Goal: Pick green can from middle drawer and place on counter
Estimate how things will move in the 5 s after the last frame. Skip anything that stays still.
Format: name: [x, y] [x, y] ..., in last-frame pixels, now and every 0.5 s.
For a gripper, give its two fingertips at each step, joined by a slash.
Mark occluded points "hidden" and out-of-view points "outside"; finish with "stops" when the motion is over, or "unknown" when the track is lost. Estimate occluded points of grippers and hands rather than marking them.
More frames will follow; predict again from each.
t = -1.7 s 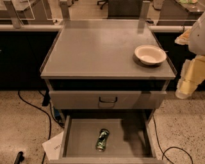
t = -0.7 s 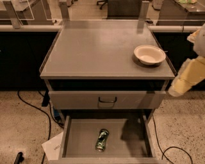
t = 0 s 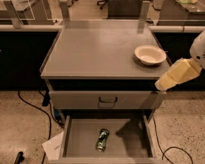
robot gripper: [157, 86]/[197, 48] [155, 85]/[197, 52] [143, 89]/[193, 72] [132, 74]/[179, 76] [128, 68]/[172, 77] [125, 69]/[165, 81] [117, 76]/[151, 94] [113, 81]/[143, 101] [112, 84]/[141, 105] [111, 90]/[138, 112] [108, 99]/[133, 120]

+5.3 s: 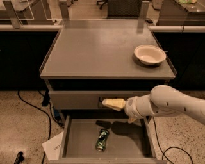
robot gripper: [103, 102]/[129, 122] [97, 106]/[125, 125] [97, 108]/[124, 127] [91, 115]/[118, 133] [86, 124]/[115, 138] [86, 124]/[115, 139] [85, 127]/[113, 141] [84, 129]/[112, 143] [83, 131]/[111, 145] [84, 133]/[110, 146] [85, 136]/[108, 146]

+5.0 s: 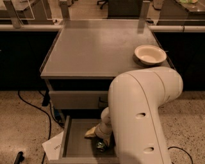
green can: [102, 140] [101, 139] [100, 138] [99, 137] [102, 135] [108, 131] [115, 122] [113, 111] [110, 101] [100, 83] [86, 63]
robot gripper: [85, 136]/[108, 146] [87, 138]/[106, 145] [89, 139]/[104, 144] [90, 140]/[103, 143] [94, 137]/[106, 143] [99, 133]/[110, 138] [106, 124]/[115, 127] [103, 115]/[112, 117] [100, 106]/[110, 107] [88, 88]/[100, 88] [76, 70]/[88, 68]

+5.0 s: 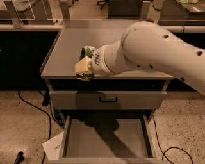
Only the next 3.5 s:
green can: [86, 63] [86, 63] [89, 57] [93, 51] [96, 49] [98, 47] stops
robot gripper: [76, 70]/[88, 68] [76, 69]/[89, 67] [79, 63]/[92, 62] [84, 56]/[96, 57] [87, 53]/[100, 56] [90, 51]/[102, 55] stops

